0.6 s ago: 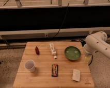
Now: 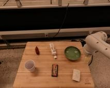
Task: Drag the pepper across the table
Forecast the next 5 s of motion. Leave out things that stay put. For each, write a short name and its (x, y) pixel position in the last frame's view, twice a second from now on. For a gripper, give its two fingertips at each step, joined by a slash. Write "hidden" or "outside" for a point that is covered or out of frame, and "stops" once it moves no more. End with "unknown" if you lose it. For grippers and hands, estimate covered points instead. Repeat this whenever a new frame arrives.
robot's right gripper: (85, 63)/(81, 51) (85, 63)/(81, 51) (85, 63)/(81, 51) (78, 61)/(75, 49) (73, 59)/(69, 48) (67, 57)/(62, 46) (61, 57)/(55, 47) (56, 57)/(50, 47) (52, 56)/(46, 47) (50, 56)/(43, 47) (49, 56)/(42, 48)

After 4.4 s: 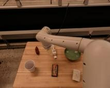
robot's right gripper: (51, 56)/(44, 47) (49, 56)/(42, 48) (47, 56)/(40, 48) (46, 55)/(39, 48) (45, 55)/(38, 48) (43, 55)/(38, 48) (43, 55)/(38, 48) (42, 55)/(37, 48) (41, 55)/(37, 47) stops

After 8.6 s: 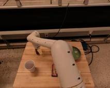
dark red pepper: (37, 51) (37, 51) (37, 51) (37, 51) (36, 51) (36, 52) (35, 53) (34, 53) (33, 53) stops
robot's right gripper: (40, 55)/(35, 48) (40, 54)/(32, 50) (40, 55)/(31, 52) (39, 55)/(33, 53) (36, 54)/(35, 54) (36, 55)/(35, 55) (35, 56)/(34, 55) (34, 56)/(33, 56) (33, 56)/(33, 56) (33, 56)/(32, 56) (32, 56)/(32, 56)

